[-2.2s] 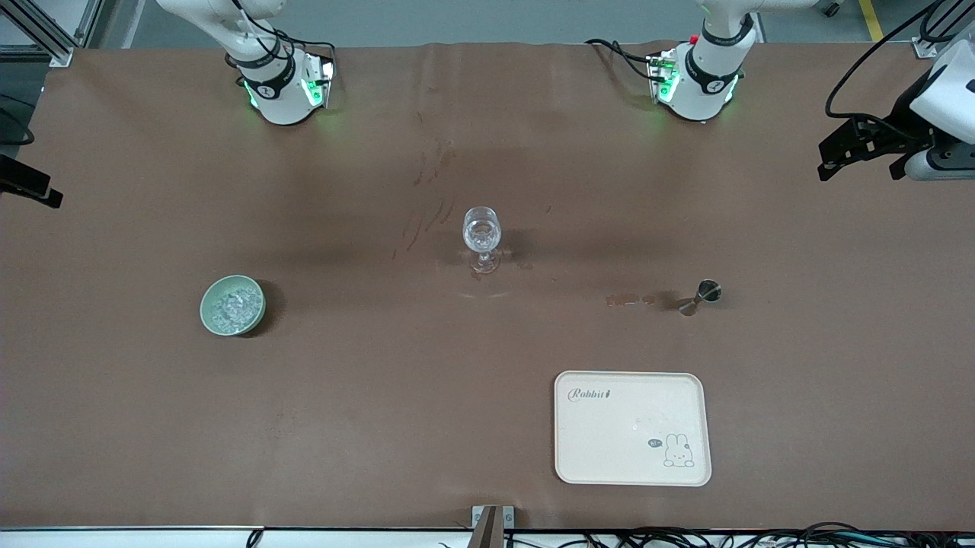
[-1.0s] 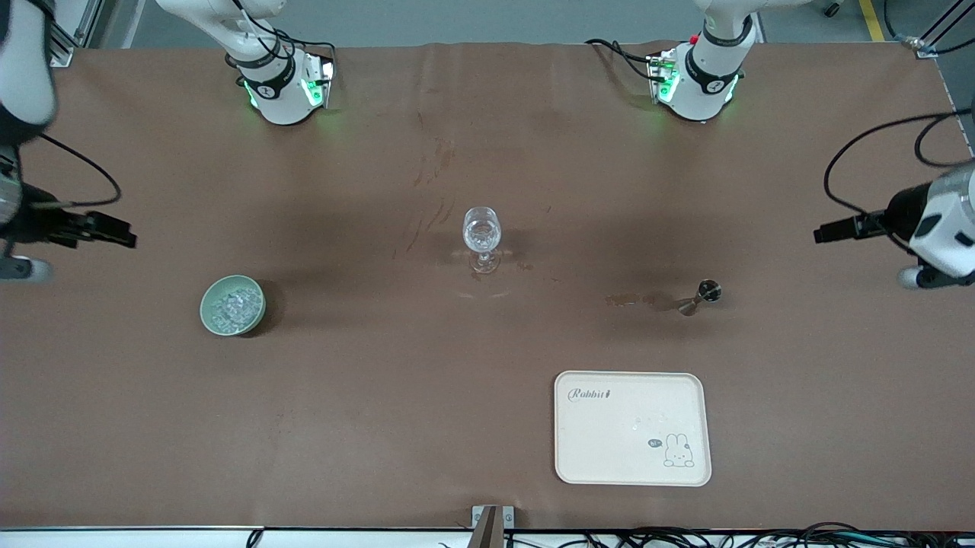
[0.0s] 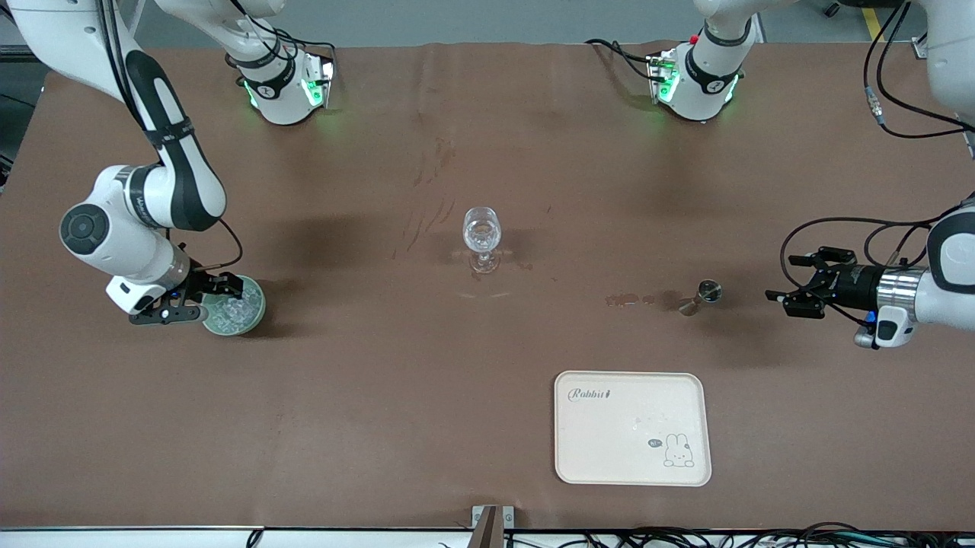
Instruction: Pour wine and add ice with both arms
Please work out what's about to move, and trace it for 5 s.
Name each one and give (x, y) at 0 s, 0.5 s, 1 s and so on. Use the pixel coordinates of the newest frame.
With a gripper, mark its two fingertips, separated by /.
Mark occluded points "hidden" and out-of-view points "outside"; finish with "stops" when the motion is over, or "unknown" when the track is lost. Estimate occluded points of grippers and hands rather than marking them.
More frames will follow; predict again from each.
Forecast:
metal jigger: (701, 297) (701, 297) (701, 297) (699, 297) (697, 297) (696, 297) (690, 298) (659, 294) (629, 289) (563, 261) (524, 231)
clear ice cube: (238, 301) (238, 301) (238, 301) (238, 301) (238, 301) (234, 301) (189, 294) (105, 244) (21, 194) stops
robot's left gripper: (767, 294)/(788, 262) (744, 320)/(751, 285) (712, 324)/(718, 292) (692, 315)/(698, 289) (691, 309)/(695, 291) (691, 306)/(693, 293) (689, 304)/(691, 295) (671, 305)/(673, 296) (622, 295)/(626, 286) (548, 271)/(552, 261) (528, 240)/(532, 231)
robot's right gripper: (199, 298)/(236, 294) (216, 304)/(242, 302) (220, 302)/(243, 300) (225, 300)/(245, 297) (229, 299)/(244, 298) (230, 300)/(242, 298) (179, 292)/(192, 291) (83, 254)/(100, 255) (16, 183)/(34, 184) stops

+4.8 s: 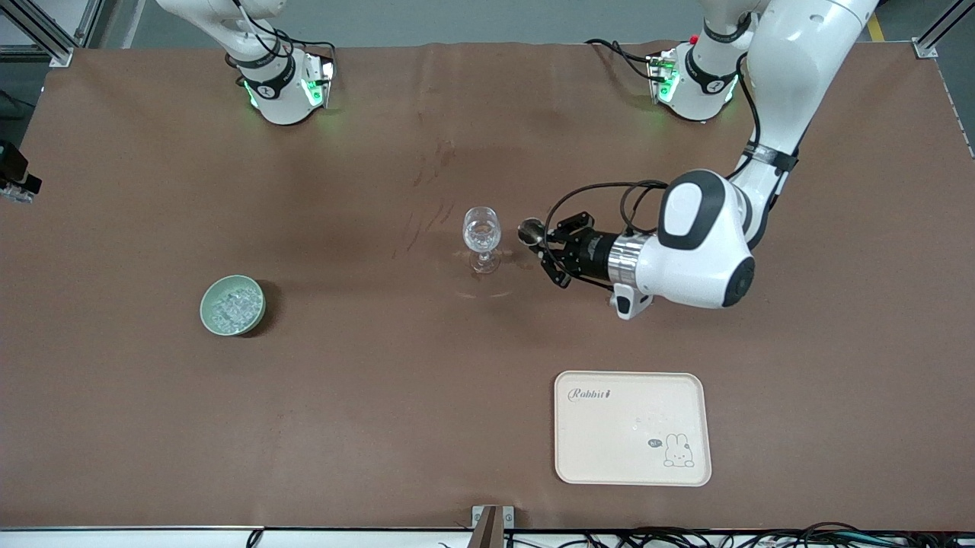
metal jigger: (530, 234) (511, 224) (498, 219) (487, 208) (487, 210) (493, 213) (527, 245) (600, 319) (660, 386) (673, 403) (670, 402)
clear ice cube: (23, 196) (23, 196) (23, 196) (23, 196) (23, 196) (25, 196) (80, 192) (205, 181) (335, 176) hidden hidden
robot's left gripper: (532, 248)/(536, 238) (519, 235)/(523, 225) (510, 228)/(513, 218) (500, 218)/(503, 208) (506, 222)/(508, 212) (501, 221)/(504, 211) (521, 240)/(524, 230) (593, 323)/(594, 312) (655, 397)/(653, 385) (669, 415)/(665, 405) (666, 412)/(663, 402)
robot's right gripper: (19, 186)/(37, 187) (19, 186)/(37, 187) (19, 186)/(37, 187) (19, 186)/(37, 187) (19, 186)/(37, 187) (19, 186)/(37, 187) (57, 190)/(76, 189) (191, 174)/(208, 174) (331, 167)/(347, 168) (441, 183)/(455, 185) (466, 192)/(479, 195)

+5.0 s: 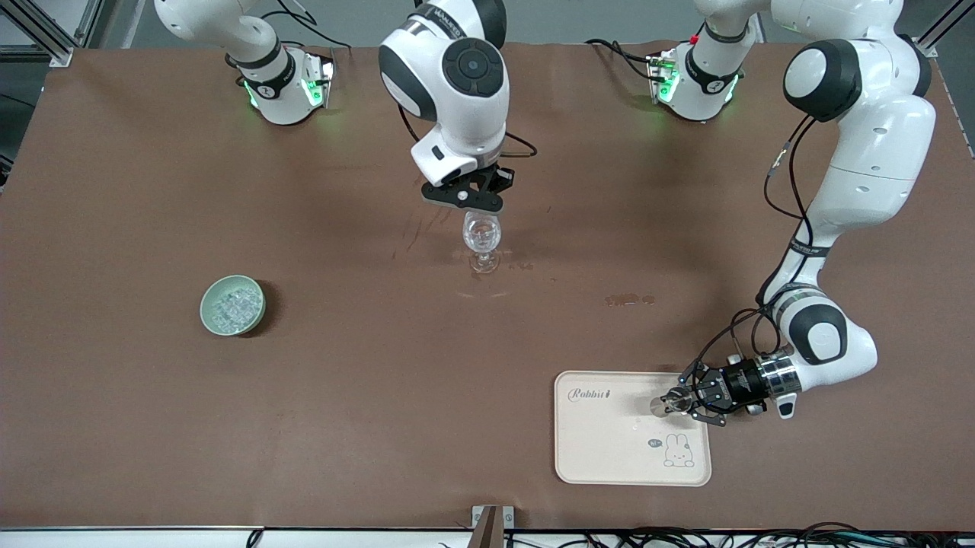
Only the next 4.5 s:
robot's left gripper: (666, 411)/(663, 401) (675, 422)/(664, 394) (749, 394)/(747, 351) (791, 340)/(816, 309) (791, 298)/(842, 282) (802, 241)/(873, 238) (806, 191)/(874, 187) (801, 175)/(868, 170) (799, 175)/(865, 171) (810, 180)/(875, 179)
robot's right gripper: (466, 192)/(479, 194) (468, 202)/(481, 205) (471, 209)/(484, 212) (471, 210)/(484, 212) (471, 210)/(486, 213) (464, 208)/(495, 215) (402, 235)/(454, 248) (172, 237)/(232, 253) (24, 212)/(95, 221) outside/(44, 201)

